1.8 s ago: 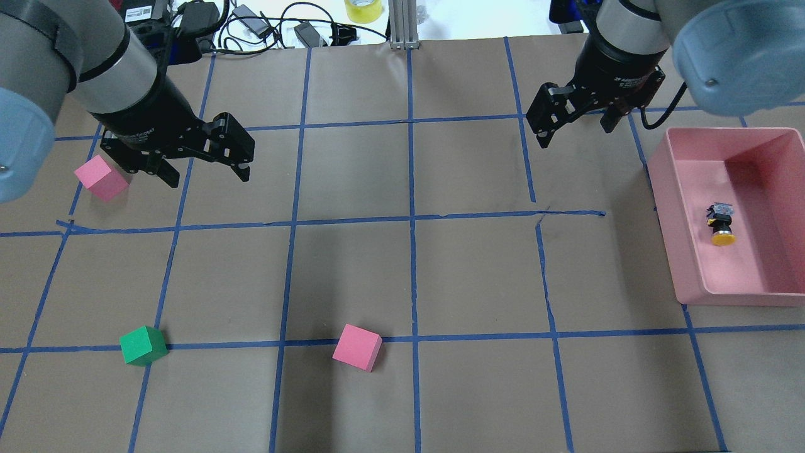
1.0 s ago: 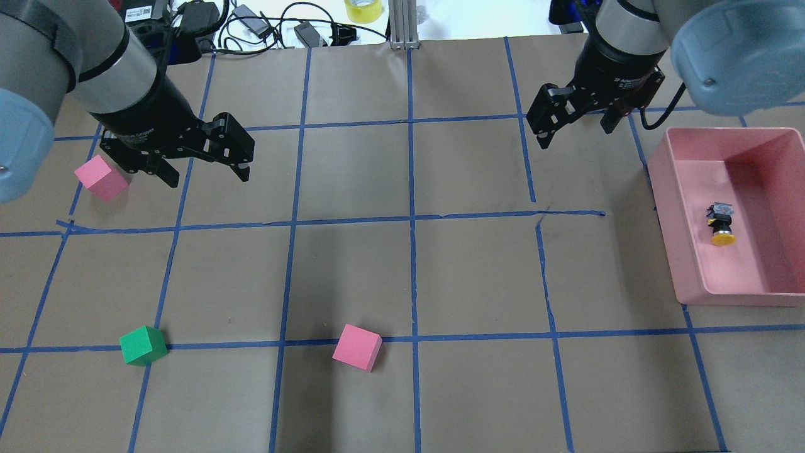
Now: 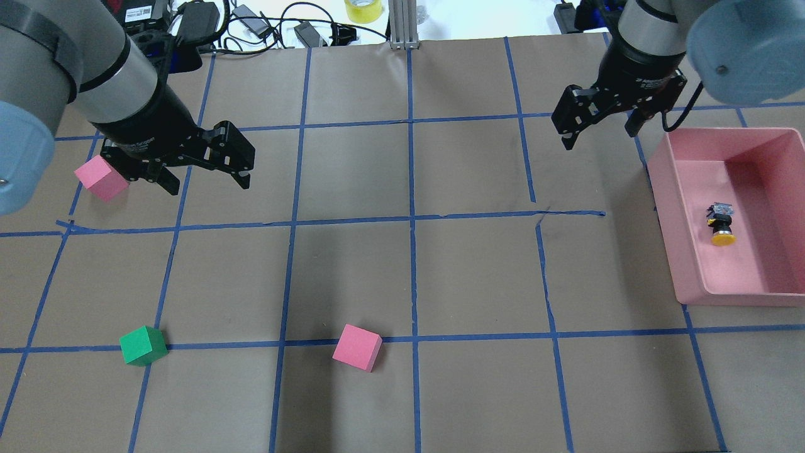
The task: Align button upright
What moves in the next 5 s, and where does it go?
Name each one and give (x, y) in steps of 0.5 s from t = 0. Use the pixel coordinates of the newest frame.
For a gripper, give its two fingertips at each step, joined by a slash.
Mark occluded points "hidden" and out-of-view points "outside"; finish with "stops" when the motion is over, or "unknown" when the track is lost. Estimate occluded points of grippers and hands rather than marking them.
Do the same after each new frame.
yellow-capped black push button: (721, 224) (721, 224) (721, 224) (721, 224) (721, 224) (720, 225) (725, 215) (725, 180) (630, 139) (484, 130) (408, 152)
robot's right gripper: (566, 145)/(625, 133) (651, 148)/(706, 141) (689, 162)/(741, 156) (703, 182)/(752, 177) (698, 201)/(744, 198) (692, 218)/(732, 216) (709, 209)/(730, 209) (712, 173)/(736, 171) (620, 122)/(644, 116) (464, 120)/(486, 114) (395, 142)/(413, 139)

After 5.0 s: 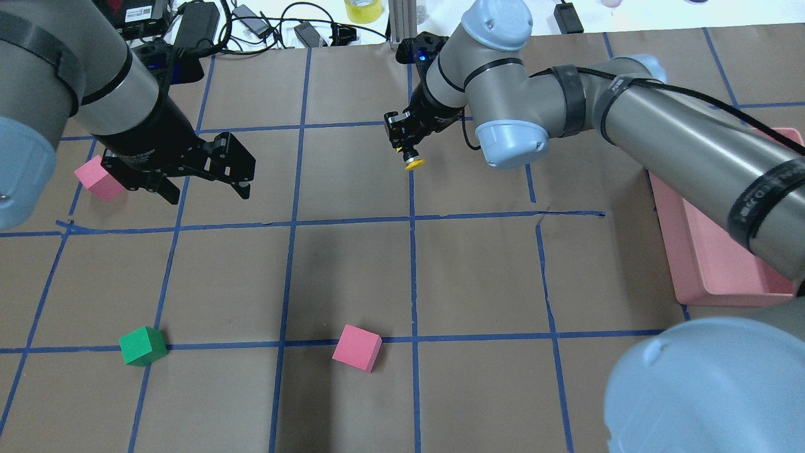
yellow-capped black push button: (409, 151) (389, 175) (388, 186) (390, 192) (391, 199) (388, 201) stops
robot's left gripper: (180, 198)/(245, 192) (180, 198)/(245, 192) (183, 203)/(247, 197) (188, 207)/(252, 201) (191, 210)/(254, 204) (193, 209)/(255, 204) (194, 210)/(256, 205) (195, 212)/(257, 208) (188, 191)/(250, 189) (187, 175)/(250, 172) (205, 179)/(263, 173)
robot's right gripper: (397, 141)/(415, 138) (374, 166)/(391, 164) (373, 178)/(389, 175) (376, 184)/(391, 180) (377, 188)/(393, 186) (379, 195)/(395, 192) (373, 186)/(403, 182) (382, 160)/(420, 152) (418, 162)/(459, 152) (498, 158)/(548, 148) (533, 129)/(594, 123)

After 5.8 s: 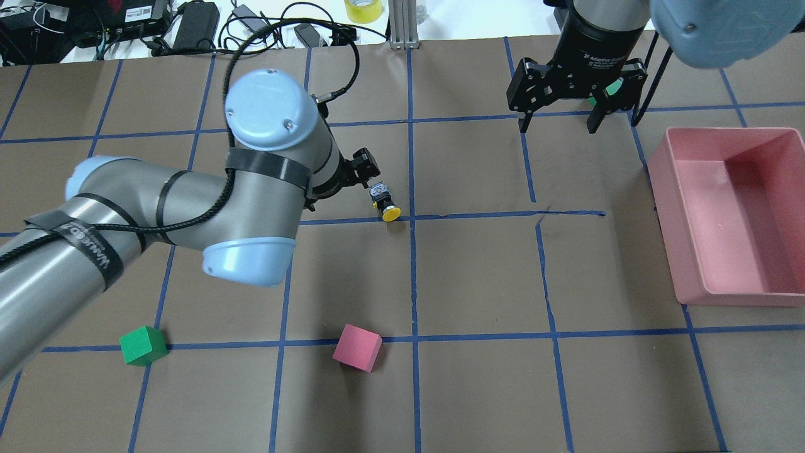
robot's left gripper: (311, 203)/(359, 182) (352, 219)/(394, 196) (366, 217)/(406, 196) (370, 217)/(408, 198) (375, 213)/(407, 199) (374, 216)/(406, 204) (374, 212)/(403, 201) (379, 208)/(403, 199) (383, 204)/(400, 198) (386, 183)/(404, 178) (386, 185)/(403, 178)
robot's right gripper: (524, 128)/(587, 129) (523, 134)/(586, 135) (525, 136)/(588, 137) (528, 140)/(591, 141) (534, 142)/(599, 142) (536, 143)/(600, 142) (540, 143)/(605, 141) (544, 142)/(609, 139) (541, 141)/(605, 137) (539, 132)/(603, 129) (541, 129)/(604, 125)

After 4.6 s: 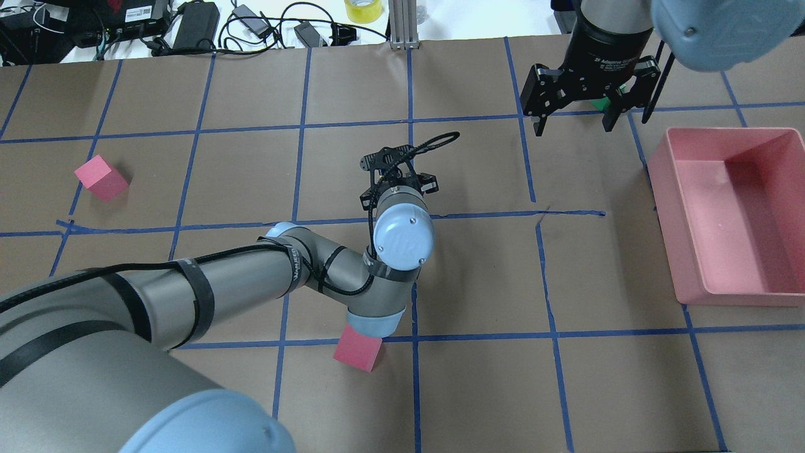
yellow-capped black push button: hidden hidden (403, 183) (409, 195) (413, 205) stops
robot's left gripper: (386, 182)/(404, 177) (388, 186)/(405, 179) (402, 194)/(419, 185) (407, 208)/(424, 198) (408, 213)/(425, 202) (384, 204)/(420, 180) (348, 176)/(392, 149) (254, 166)/(310, 146) (184, 160)/(250, 148) (169, 133)/(233, 123) (168, 128)/(232, 119)

